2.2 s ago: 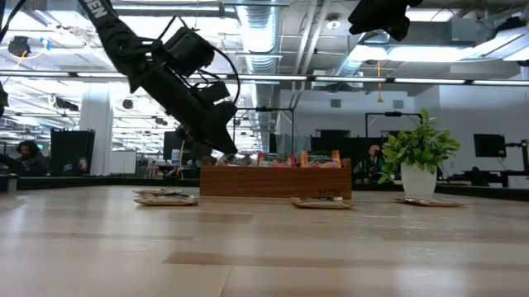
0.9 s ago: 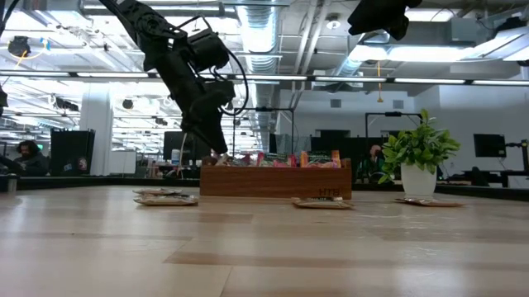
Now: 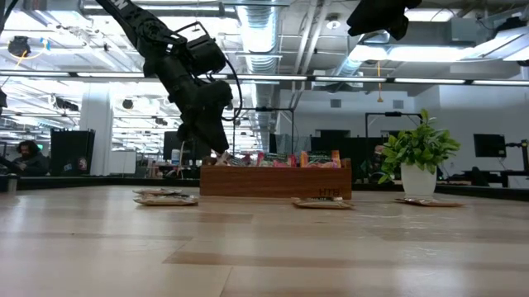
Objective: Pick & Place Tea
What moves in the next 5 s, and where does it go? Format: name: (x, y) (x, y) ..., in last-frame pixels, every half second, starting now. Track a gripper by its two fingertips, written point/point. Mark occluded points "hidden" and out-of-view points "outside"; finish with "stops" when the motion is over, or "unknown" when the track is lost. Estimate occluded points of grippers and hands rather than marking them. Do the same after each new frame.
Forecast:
beige tea packet: (229, 167) (228, 166) (227, 165) (227, 166) (226, 167) (232, 160) (238, 153) (244, 145) (238, 143) (238, 143) (239, 151)
robot's left gripper: (223, 152)/(227, 149) (226, 150)/(230, 146) (227, 150)/(231, 146) (223, 159)/(228, 155) (229, 159)/(233, 156) (234, 155)/(234, 155) (239, 134)/(239, 134) (244, 127)/(244, 127) (235, 124)/(235, 124) (233, 125)/(233, 125) (235, 133)/(235, 133)

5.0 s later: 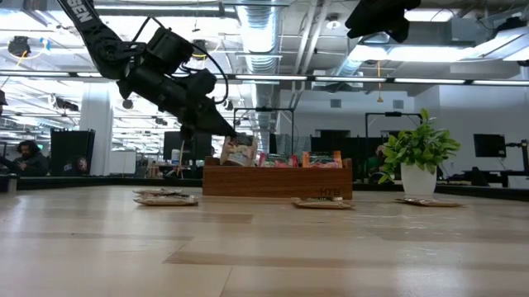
beige tea packet: (239, 151) (240, 154) (242, 160) (241, 163) (239, 165) stops
robot's left gripper: (235, 133)/(235, 133) (237, 140)/(237, 140) (238, 145)/(238, 145) (238, 145)/(238, 145) (238, 146)/(238, 146) (236, 146)/(238, 144) (215, 117)/(217, 114) (148, 137)/(150, 134) (165, 165)/(168, 163) (162, 170)/(166, 165) (157, 166)/(162, 163)

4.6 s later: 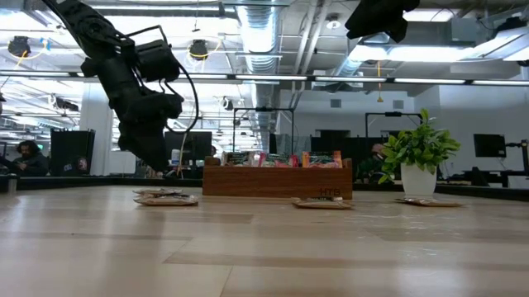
beige tea packet: (158, 192) (158, 192) (157, 192) (156, 192) (155, 192) (155, 191) (155, 190) (163, 173) (191, 123) (222, 107) (237, 125)
robot's left gripper: (161, 170)/(166, 165) (157, 162)/(162, 159) (164, 179)/(167, 178) (160, 188)/(161, 190) (166, 179)/(167, 178) (159, 195)/(158, 196) (159, 192)/(159, 193) (165, 171)/(165, 171) (182, 116)/(182, 116) (230, 90)/(230, 90) (246, 116)/(246, 116)

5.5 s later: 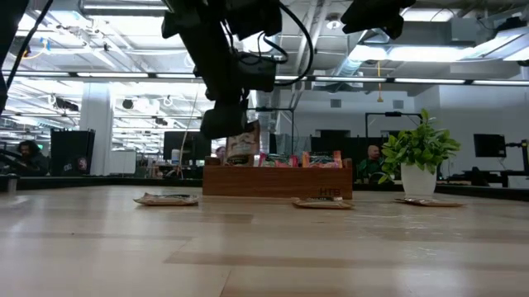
beige tea packet: (242, 142) (240, 145) (237, 147) (235, 149) (237, 151) (239, 159) (237, 172) stops
robot's left gripper: (245, 125)/(245, 125) (243, 127)/(243, 127) (241, 130)/(241, 130) (237, 133)/(237, 133) (239, 135)/(239, 136) (241, 134)/(240, 138) (238, 130)/(237, 134) (204, 120)/(203, 123) (179, 127)/(178, 125) (181, 157)/(180, 156) (162, 184)/(161, 184)

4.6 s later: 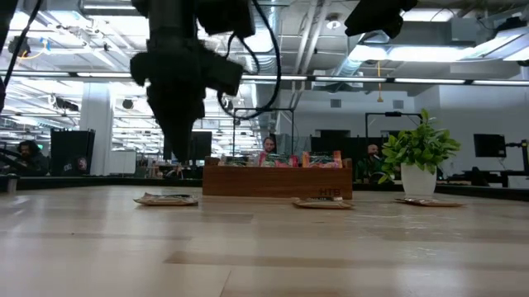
beige tea packet: (166, 200) (166, 200) (166, 200) (167, 199) (174, 197) (187, 173) (203, 144) (229, 130) (234, 151) (233, 164) (233, 167)
robot's left gripper: (180, 161)/(179, 161) (166, 184)/(165, 184) (169, 184)/(168, 184) (142, 204)/(141, 205) (154, 205)/(154, 205) (157, 178)/(157, 178) (183, 125)/(183, 125) (221, 106)/(221, 106) (223, 132)/(223, 132) (221, 146)/(221, 146) (221, 147)/(221, 147)

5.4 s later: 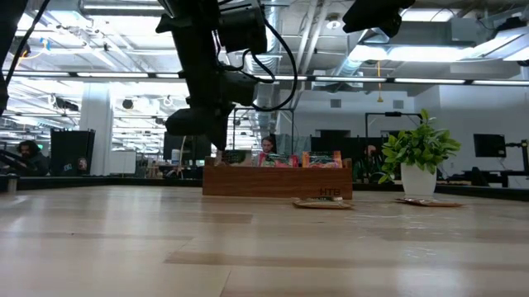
robot's left gripper: (223, 147)/(222, 148) (223, 124)/(219, 131) (234, 86)/(235, 87) (223, 82)/(225, 80) (211, 88)/(213, 86) (199, 92)/(200, 90) stops
robot's right gripper: (344, 22)/(344, 30) (348, 27)/(348, 35) (418, 75)/(419, 82) (439, 139)/(444, 140) (425, 168)/(430, 165) (429, 183)/(433, 180) (419, 190)/(424, 187) (413, 205)/(421, 205) (415, 204)/(422, 204) (411, 186)/(417, 186) (428, 207)/(433, 206)

